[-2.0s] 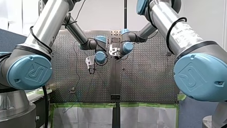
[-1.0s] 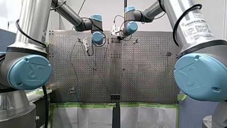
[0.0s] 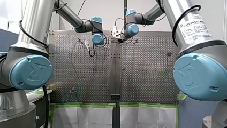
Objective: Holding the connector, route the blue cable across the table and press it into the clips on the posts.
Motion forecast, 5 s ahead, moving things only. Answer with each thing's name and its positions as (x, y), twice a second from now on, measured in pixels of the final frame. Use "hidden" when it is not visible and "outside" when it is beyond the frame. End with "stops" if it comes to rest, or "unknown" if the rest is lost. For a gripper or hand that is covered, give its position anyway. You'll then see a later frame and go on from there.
thin blue cable: (88, 52) (88, 53) (89, 53) (90, 53) (91, 53) (92, 53) (94, 53) (95, 54) (95, 54) stops
robot's left gripper: (102, 41) (102, 41) (101, 43) (101, 44) (103, 43) (106, 41) (112, 36) (117, 37) (117, 39) (117, 42) (117, 43)
robot's right gripper: (119, 41) (121, 40) (124, 41) (125, 42) (126, 45) (129, 50) (131, 52) (134, 52) stops

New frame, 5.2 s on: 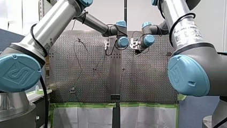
thin blue cable: (96, 56) (96, 56) (96, 57) (96, 58) (96, 59) (96, 61) (97, 62) (97, 62) stops
robot's left gripper: (117, 43) (117, 44) (116, 48) (116, 53) (116, 58) (116, 64) (116, 76) (118, 72) (118, 68) (119, 72) (117, 70)
robot's right gripper: (136, 52) (136, 52) (136, 54) (137, 59) (137, 62) (135, 63) (134, 67) (136, 67) (138, 68) (139, 67) (142, 65)

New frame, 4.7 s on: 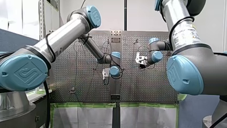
robot's left gripper: (118, 72) (117, 70) (116, 71) (117, 67) (122, 63) (131, 60) (134, 65) (134, 71) (135, 67) (135, 64) (136, 67)
robot's right gripper: (140, 66) (144, 65) (144, 65) (144, 65) (144, 65) (146, 64) (148, 61) stops

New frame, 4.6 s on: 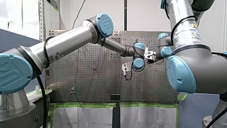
robot's left gripper: (136, 66) (136, 67) (135, 67) (135, 62) (136, 53) (136, 49) (136, 45) (135, 44) (132, 43) (131, 45) (130, 43)
robot's right gripper: (148, 61) (149, 61) (148, 61) (148, 58) (149, 49) (148, 42) (148, 39) (145, 38) stops

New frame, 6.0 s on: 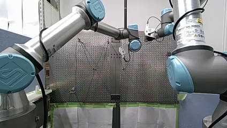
robot's left gripper: (132, 45) (132, 45) (135, 39) (130, 33) (127, 26) (124, 19) (123, 29) (123, 40) (121, 54) (116, 59) (114, 64)

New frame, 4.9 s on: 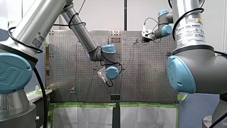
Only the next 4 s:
robot's left gripper: (115, 63) (108, 69) (102, 73) (93, 79) (86, 84) stops

